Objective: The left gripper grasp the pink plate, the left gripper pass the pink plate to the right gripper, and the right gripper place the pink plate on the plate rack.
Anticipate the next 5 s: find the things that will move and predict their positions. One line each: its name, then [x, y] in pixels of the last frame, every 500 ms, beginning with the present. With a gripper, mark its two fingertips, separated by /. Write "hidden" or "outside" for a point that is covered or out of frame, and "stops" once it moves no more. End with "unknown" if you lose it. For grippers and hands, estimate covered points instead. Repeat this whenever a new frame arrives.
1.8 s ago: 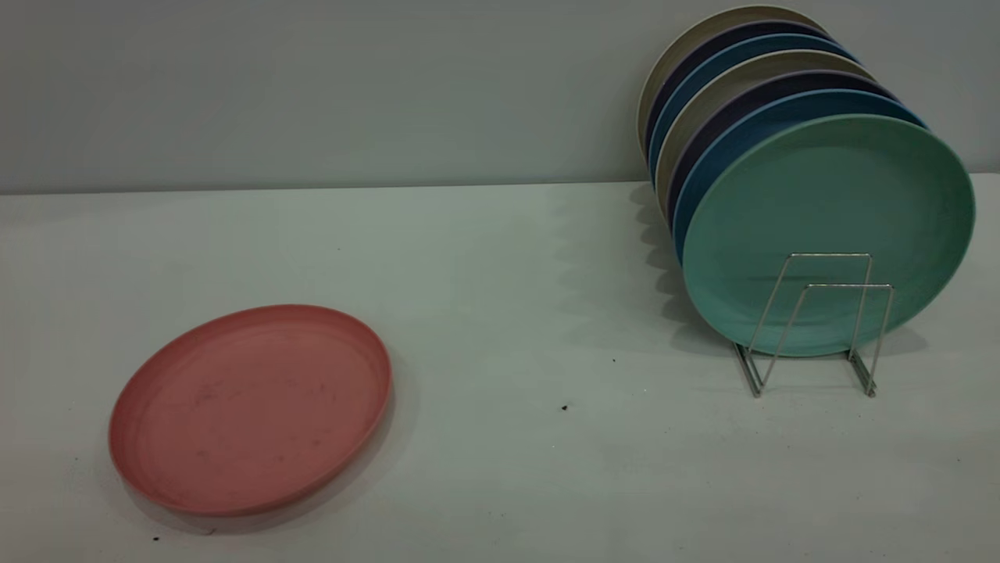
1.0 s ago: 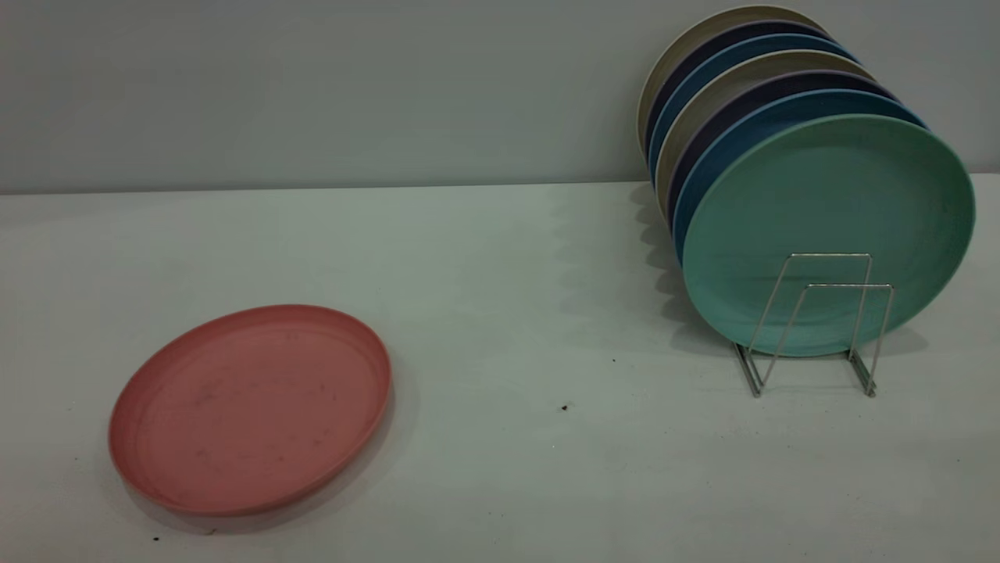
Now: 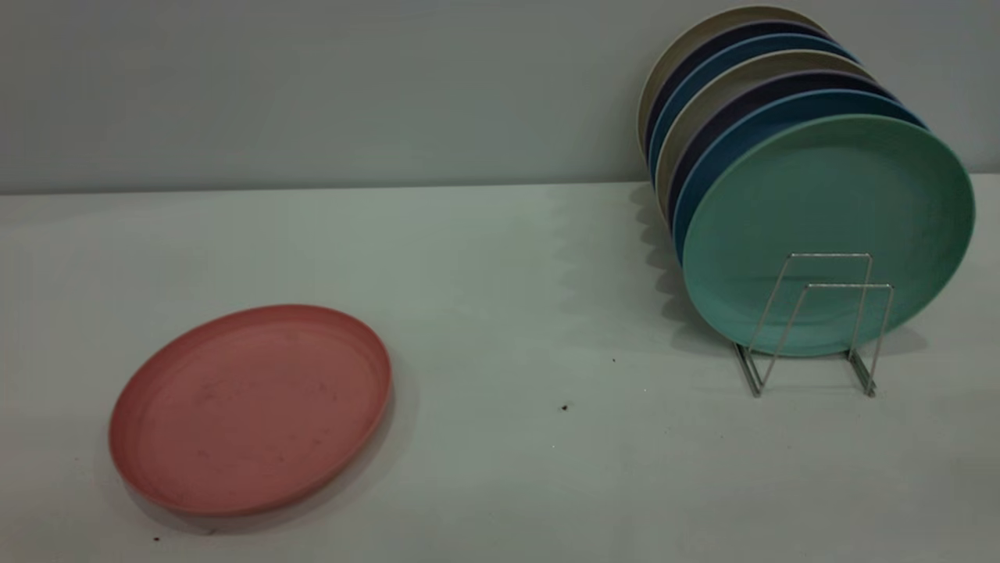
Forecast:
pink plate: [250, 410] [250, 410] [250, 410] [250, 410] [250, 410] [253, 408] [263, 388] [296, 345] [368, 308] [452, 281] [526, 266]
robot's left gripper: outside outside [63, 312]/[117, 285] [51, 415]/[98, 375] [90, 485]/[133, 443] [131, 477]/[162, 444] [150, 452]/[152, 450] [154, 369]/[155, 368] [249, 336]/[250, 336] [344, 289]/[345, 288] [398, 288]/[399, 288]
robot's right gripper: outside outside outside [955, 140]/outside [955, 123]/outside [959, 119]/outside [950, 114]/outside [909, 119]/[968, 130] [782, 206]/[825, 223] [728, 224]/[760, 242] [708, 234]/[739, 251]

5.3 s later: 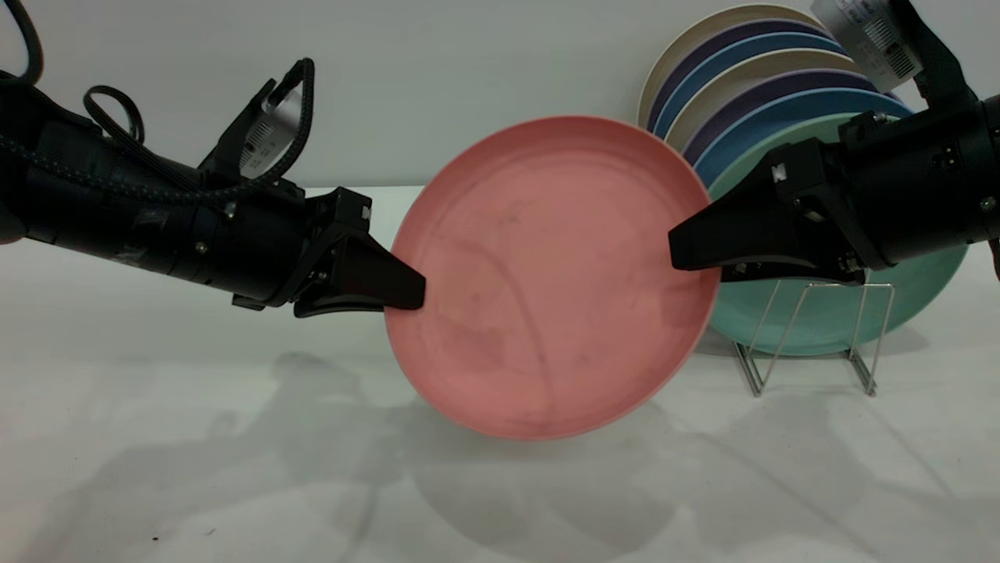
pink plate: [552, 278] [586, 268] [600, 264] [593, 275] [693, 255] [803, 226] [842, 143] [875, 113] [873, 137] [873, 136] [883, 113]
robot's left gripper: [416, 294]/[417, 294] [442, 288]/[443, 288] [450, 281]/[452, 279] [427, 295]/[452, 264] [225, 269]/[260, 235] [120, 322]/[176, 300] stops
robot's right gripper: [679, 247]/[712, 261] [680, 249]/[708, 260] [702, 259]/[707, 261] [699, 259]/[704, 261] [784, 251]/[788, 250] [887, 157]/[890, 150] [940, 39]/[941, 30] [968, 2]/outside [955, 40]/[956, 31] [955, 37]/[956, 29] [966, 8]/outside

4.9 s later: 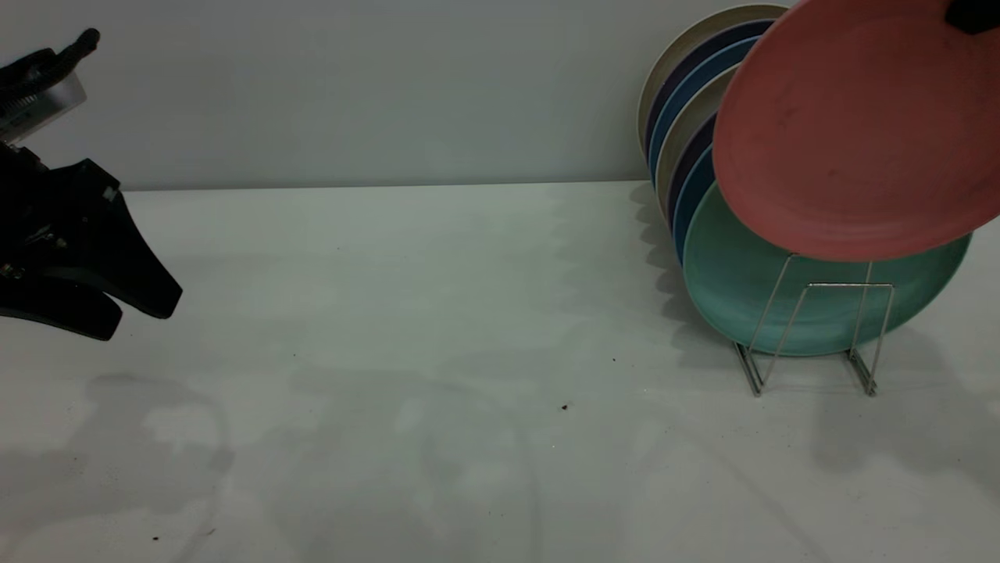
pink plate: [884, 109] [878, 134] [869, 166] [858, 203] [846, 241] [845, 260] stops
robot's left gripper: [118, 318]/[174, 297] [118, 318]/[174, 297] [118, 318]/[174, 297] [118, 318]/[174, 297] [118, 318]/[174, 297] [116, 316]/[173, 294] [70, 306]/[133, 292] outside outside outside outside
robot's right gripper: [964, 11]/[966, 2] [952, 41]/[953, 32] [939, 81]/[940, 73] [908, 136]/[909, 129] [898, 141]/[900, 124] [876, 157]/[892, 111] [871, 36]/[937, 47] outside outside outside outside

